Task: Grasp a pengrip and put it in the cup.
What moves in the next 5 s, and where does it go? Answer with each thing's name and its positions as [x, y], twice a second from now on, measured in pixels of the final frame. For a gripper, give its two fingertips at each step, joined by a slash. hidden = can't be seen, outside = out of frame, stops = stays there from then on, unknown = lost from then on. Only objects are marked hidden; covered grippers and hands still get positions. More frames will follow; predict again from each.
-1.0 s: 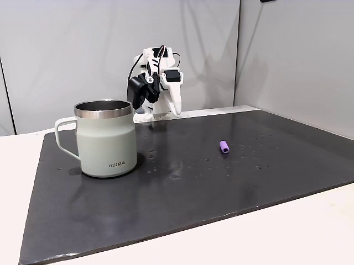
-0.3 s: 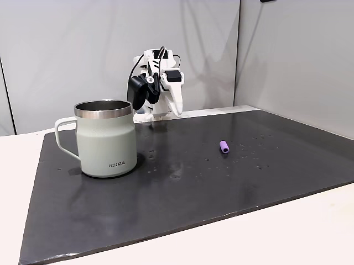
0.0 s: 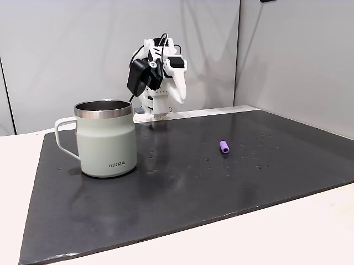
purple pen grip: [224, 147] [224, 147] [224, 147] [224, 147] [224, 147] [224, 147] [226, 147] [227, 146] [201, 117] [149, 59] [104, 64]
white robot gripper: [181, 103]/[184, 100] [181, 85]/[184, 81] [192, 97]/[197, 94] [199, 115]/[209, 116] [208, 129]/[222, 131] [214, 142]/[232, 145] [220, 149]/[237, 152] [221, 147]/[232, 149] [197, 119]/[205, 119] [145, 62]/[150, 59] [103, 64]/[105, 64]

